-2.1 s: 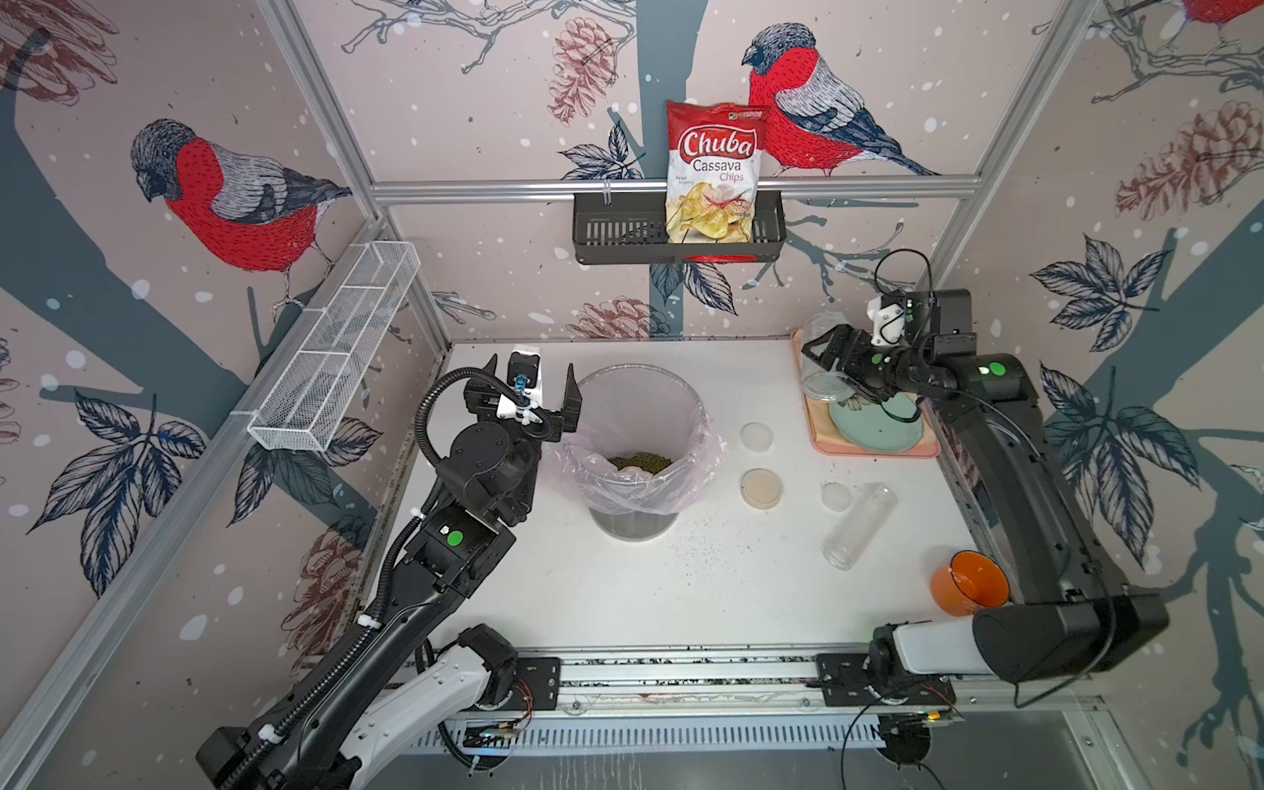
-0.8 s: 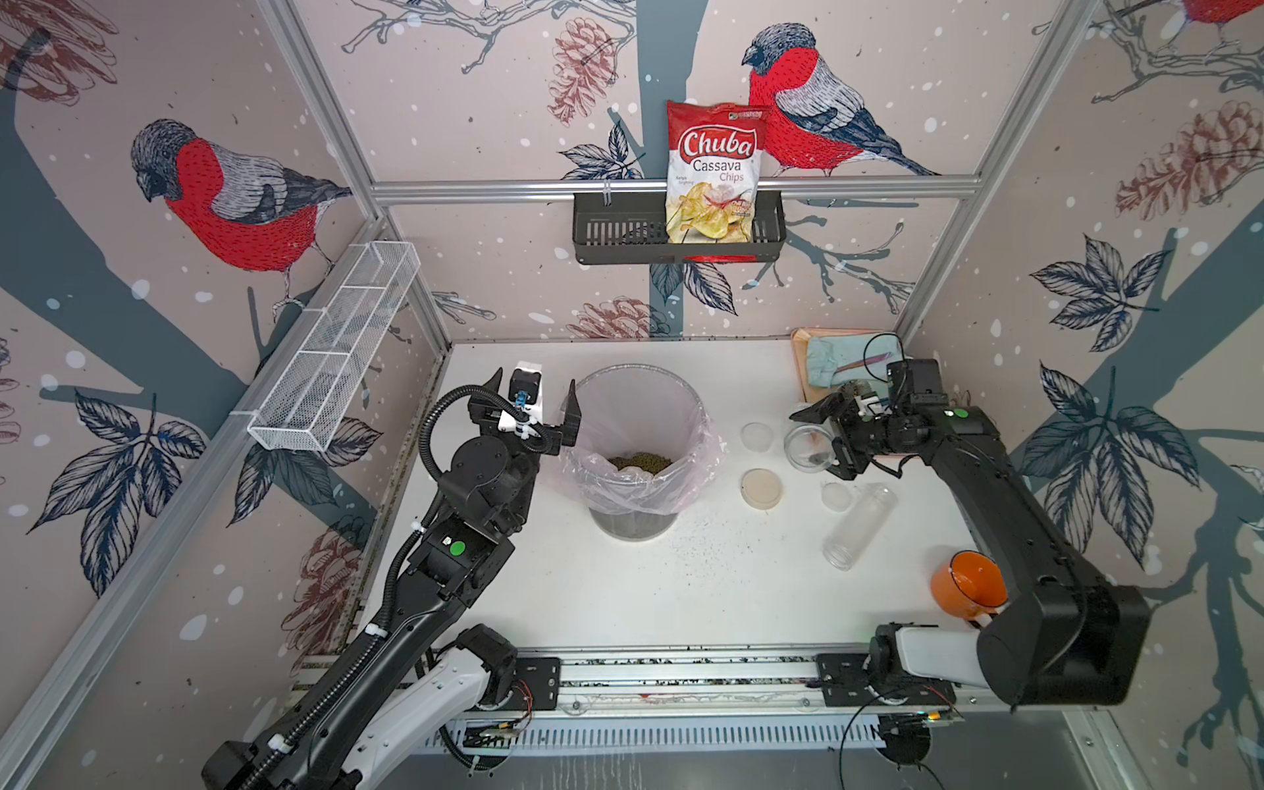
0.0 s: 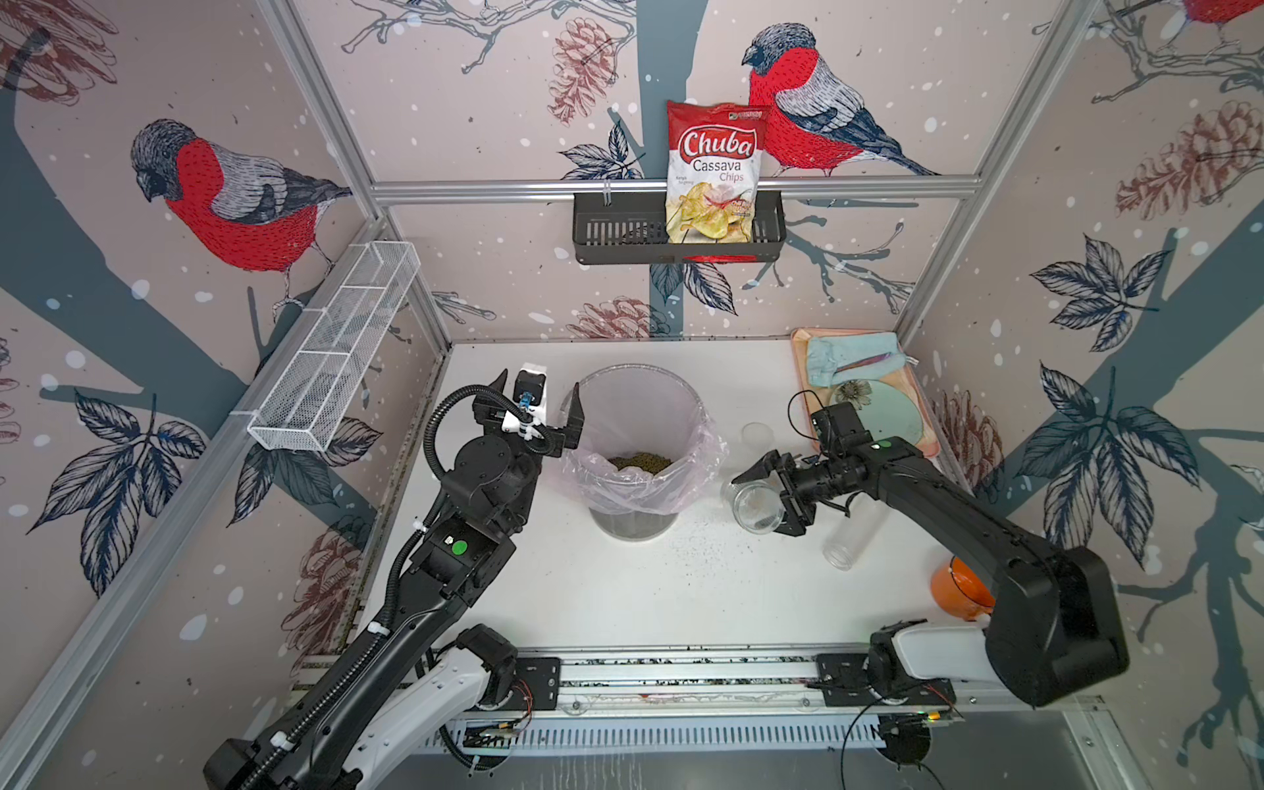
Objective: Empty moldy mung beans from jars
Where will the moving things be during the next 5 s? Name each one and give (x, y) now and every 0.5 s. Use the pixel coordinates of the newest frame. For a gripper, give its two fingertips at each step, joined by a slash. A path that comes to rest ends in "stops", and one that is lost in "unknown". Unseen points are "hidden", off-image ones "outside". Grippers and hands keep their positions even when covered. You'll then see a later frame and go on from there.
short wide glass jar: (756, 508) (758, 545) (761, 553) (760, 559) (761, 545) (756, 537) stops
robot's left gripper: (507, 372)/(572, 385) (510, 373)/(574, 387) (508, 373)/(572, 387) (504, 373)/(569, 387) (499, 375)/(565, 387) (498, 375)/(565, 387) (496, 375)/(563, 387) (489, 376)/(556, 385) (448, 381)/(518, 373) (387, 385)/(455, 353) (384, 407)/(447, 373)
robot's right gripper: (734, 483)/(754, 524) (730, 528)/(759, 565) (736, 554)/(771, 587) (737, 550)/(774, 581) (735, 533)/(780, 570) (733, 514)/(776, 551) (747, 494)/(790, 531) (765, 406)/(805, 443) (860, 345)/(907, 380) (945, 368)/(1000, 415) (878, 449)/(930, 486)

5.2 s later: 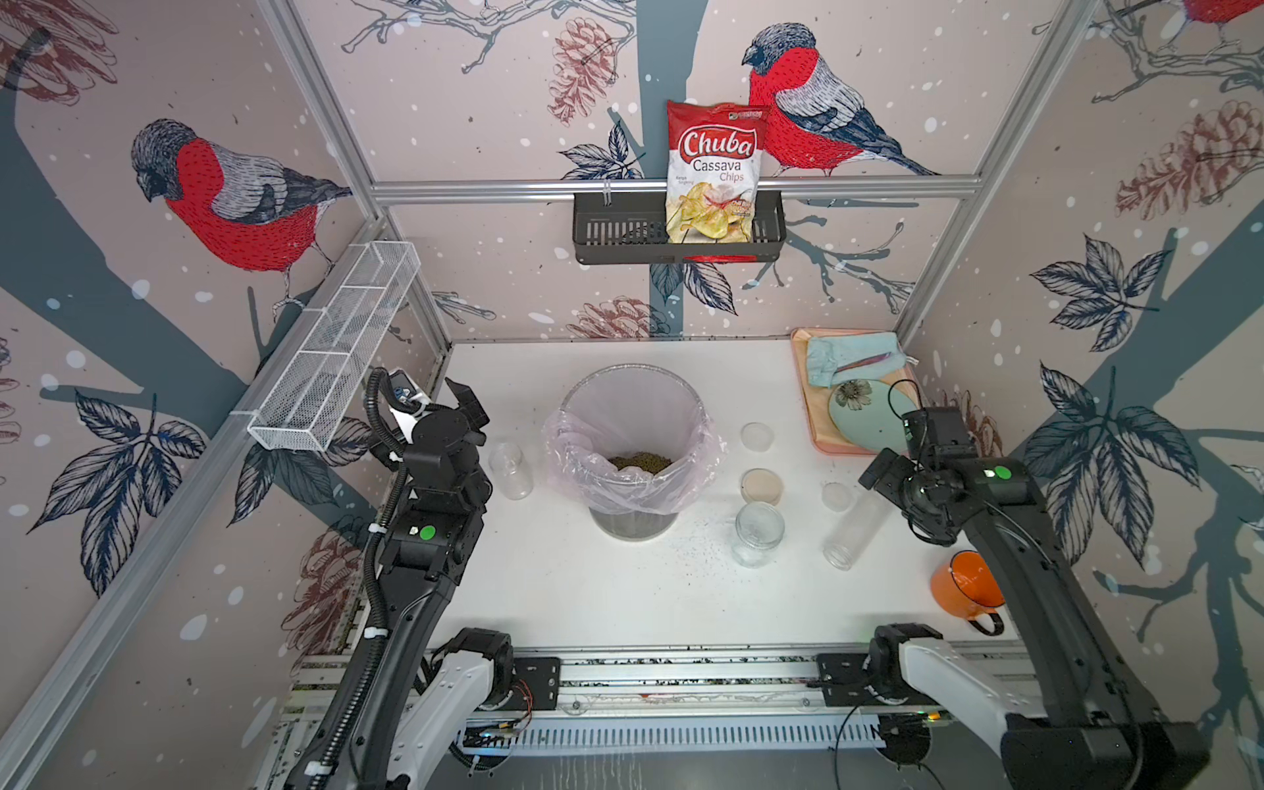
tall clear jar: (859, 525) (859, 525) (859, 525) (859, 525) (850, 495) (838, 457) (826, 419) (800, 421) stops
robot's left gripper: (383, 417)/(445, 383) (395, 415)/(457, 385) (405, 411)/(467, 384) (410, 410)/(471, 385) (409, 411)/(471, 386) (408, 412)/(469, 386) (409, 412)/(470, 386) (409, 412)/(470, 386) (412, 411)/(472, 386) (415, 410)/(475, 385) (419, 401)/(477, 374)
robot's right gripper: (874, 480)/(926, 519) (874, 524)/(926, 567) (856, 529)/(904, 572) (848, 515)/(882, 548) (842, 520)/(866, 543) (856, 504)/(875, 520) (814, 407)/(834, 416) (789, 419)/(810, 421) (782, 430)/(806, 430) (777, 406)/(818, 407) (817, 362)/(878, 374)

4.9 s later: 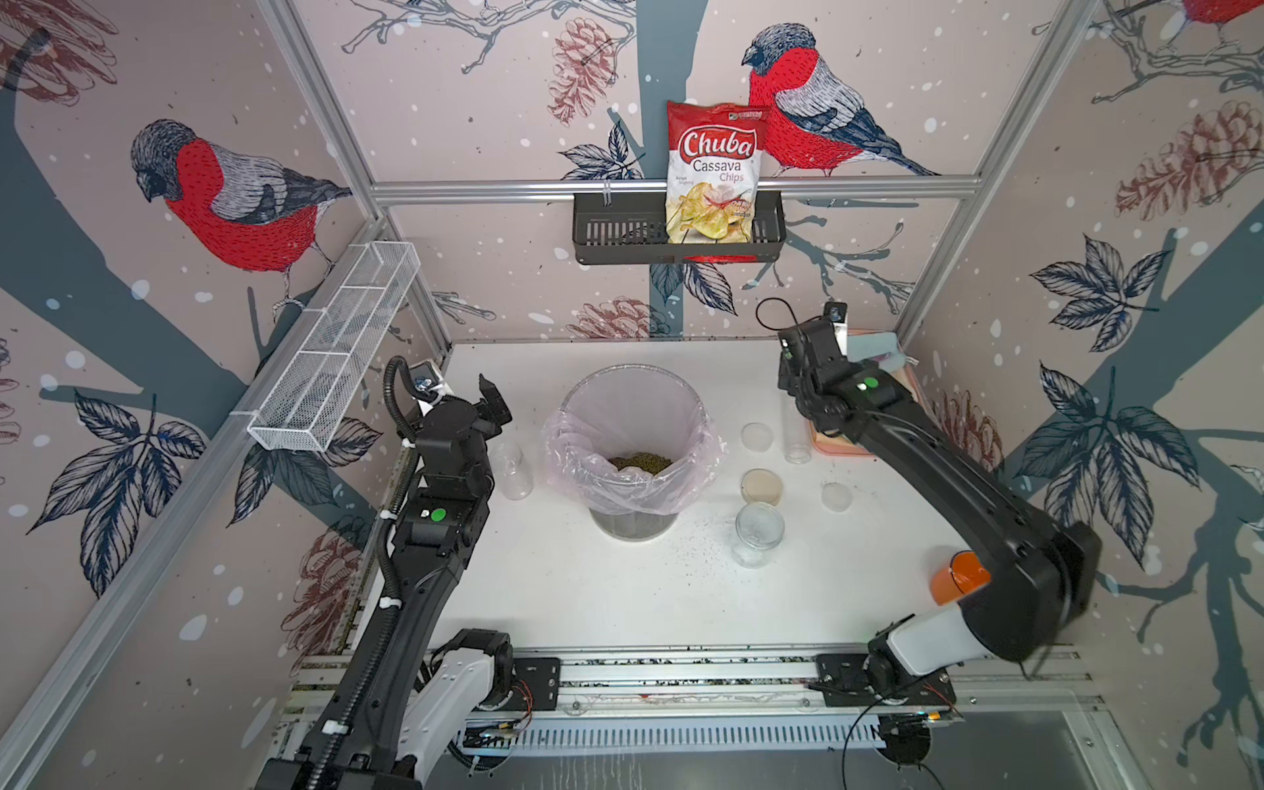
small clear jar: (510, 468) (510, 468) (510, 468) (510, 468) (510, 468) (510, 468) hidden hidden (508, 434) stops
robot's left gripper: (420, 405)/(478, 379) (413, 425)/(470, 394) (452, 482)/(504, 456) (495, 498)/(503, 493) (491, 513)/(517, 495) (501, 520)/(522, 503) (503, 481)/(524, 465) (503, 470)/(527, 453) (470, 483)/(514, 451) (461, 484)/(512, 464) (462, 483)/(513, 471)
robot's right gripper: (801, 361)/(859, 369) (883, 355)/(940, 386) (866, 359)/(922, 387) (862, 371)/(916, 399) (872, 371)/(924, 401) (877, 372)/(928, 403) (874, 372)/(925, 403) (874, 372)/(925, 403) (881, 369)/(931, 402) (872, 418)/(925, 440) (862, 453)/(911, 473)

